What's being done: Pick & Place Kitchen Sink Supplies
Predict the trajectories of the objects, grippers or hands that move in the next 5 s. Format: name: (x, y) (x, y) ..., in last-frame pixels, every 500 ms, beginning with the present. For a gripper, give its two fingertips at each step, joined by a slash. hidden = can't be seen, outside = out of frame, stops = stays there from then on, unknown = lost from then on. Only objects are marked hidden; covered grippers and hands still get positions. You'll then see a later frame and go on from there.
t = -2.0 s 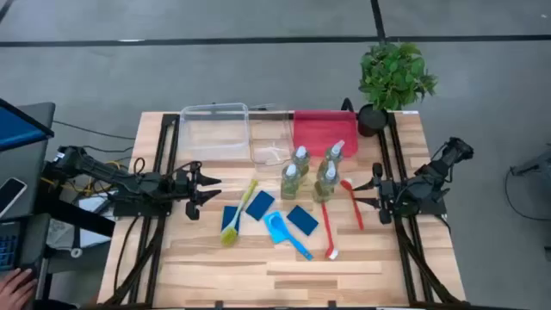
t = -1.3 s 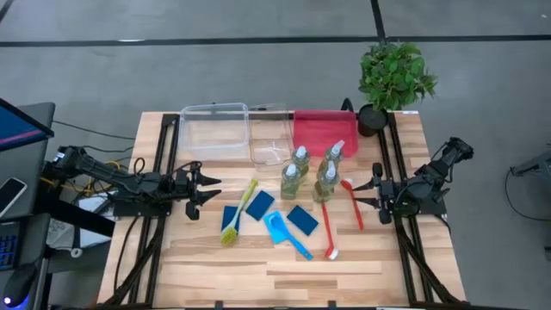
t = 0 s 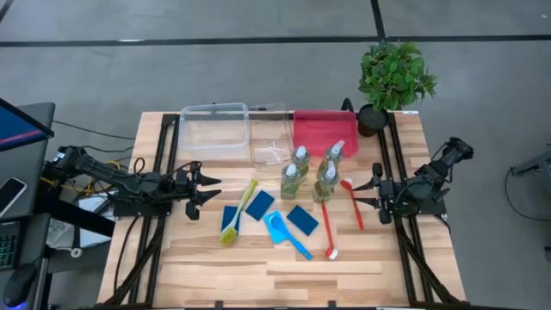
left gripper: (221, 181)/(221, 191) (221, 181)/(221, 191) (221, 181)/(221, 191) (216, 176)/(216, 185) (214, 172)/(213, 182) (221, 176)/(221, 186) (228, 180)/(228, 190) (234, 184)/(235, 194) (238, 189)/(239, 199) (242, 194)/(244, 204) (246, 198)/(247, 208)
right gripper: (353, 189)/(353, 199) (353, 189)/(353, 199) (353, 189)/(353, 199) (353, 189)/(353, 199) (353, 189)/(353, 198) (353, 185)/(353, 194) (352, 181)/(352, 190) (352, 179)/(352, 188) (351, 183)/(350, 192) (350, 188)/(348, 196) (346, 193)/(344, 201)

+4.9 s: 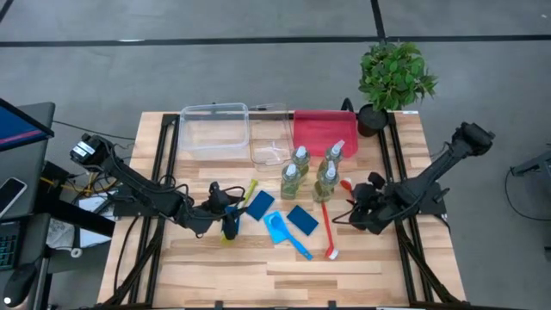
left gripper: (245, 198)/(247, 208) (246, 198)/(248, 208) (246, 199)/(248, 209) (248, 202)/(249, 214) (232, 200)/(231, 212) (216, 198)/(213, 209) stops
right gripper: (349, 191)/(346, 200) (336, 200)/(335, 208) (343, 195)/(341, 203) (365, 151)/(361, 158) (360, 152)/(356, 159) (354, 154)/(351, 161) (353, 149)/(347, 158) (347, 146)/(338, 158) (341, 144)/(332, 155) (334, 141)/(325, 153) (329, 141)/(321, 151)

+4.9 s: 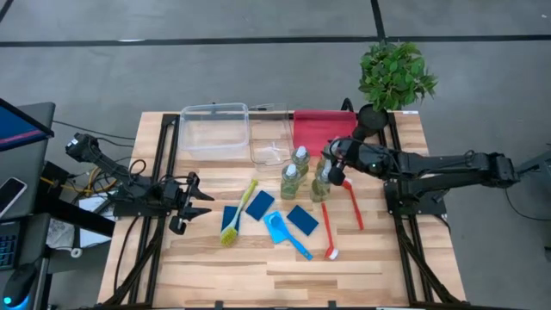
clear soap pump bottle: (327, 161) (328, 159) (333, 153) (338, 142) (337, 125) (319, 117) (313, 116) (313, 115) (310, 115) stops
right gripper: (329, 140)/(321, 152) (329, 142)/(323, 149) (335, 135)/(329, 142) (340, 123)/(335, 130) (339, 105)/(333, 111) (319, 96)/(312, 101) (312, 94)/(306, 101) (315, 92)/(306, 100) (318, 92)/(307, 102) (323, 101)/(316, 113) (337, 122)/(332, 132)

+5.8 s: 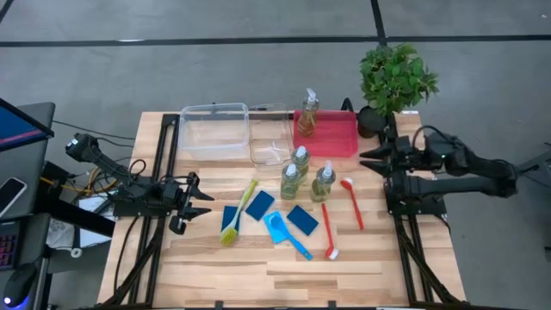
clear soap pump bottle: (322, 183) (322, 183) (322, 183) (321, 183) (320, 182) (319, 181) (319, 181) (319, 180) (322, 173) (326, 158) (337, 133)
right gripper: (359, 155)/(359, 163) (351, 163)/(351, 171) (345, 168)/(345, 176) (337, 167)/(335, 178) (327, 162)/(322, 179) (323, 160)/(319, 176) (322, 162)/(316, 175) (320, 164)/(314, 174) (322, 160)/(316, 169) (327, 141)/(322, 149) (338, 116)/(331, 122)

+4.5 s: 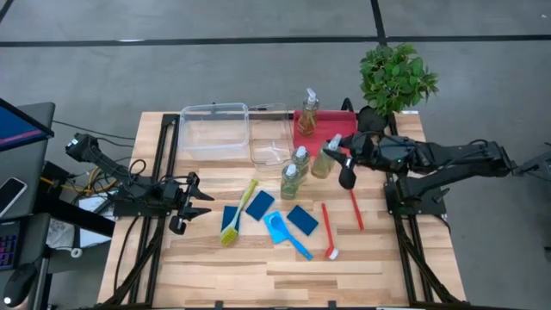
clear soap pump bottle: (326, 158) (337, 133) (337, 123) (336, 119) (335, 117) (334, 116) stops
right gripper: (327, 141)/(322, 149) (338, 116)/(331, 122) (337, 105)/(329, 110) (339, 100)/(331, 104) (340, 98)/(330, 101) (340, 96)/(329, 100) (340, 95)/(328, 100) (342, 97)/(328, 102) (343, 99)/(329, 104) (335, 110)/(324, 116) (316, 140)/(311, 150)

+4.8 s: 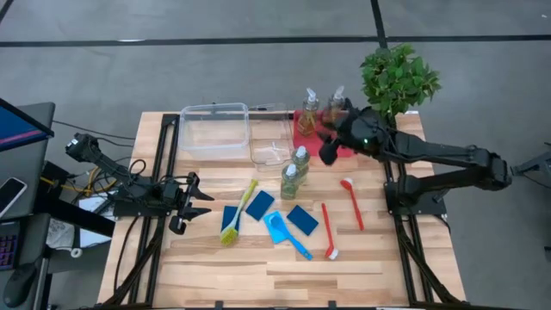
clear soap pump bottle: (300, 165) (300, 165) (300, 165) (300, 165) (300, 165) (300, 165) (300, 165) (299, 165) (299, 165) (300, 164) (309, 152)
right gripper: (322, 123)/(316, 132) (307, 166)/(305, 177) (307, 164)/(306, 174) (307, 154)/(303, 163) (307, 147)/(299, 159) (304, 144)/(299, 158) (303, 142)/(299, 156) (303, 144)/(300, 155) (303, 146)/(300, 155) (307, 147)/(304, 155) (319, 134)/(314, 141)

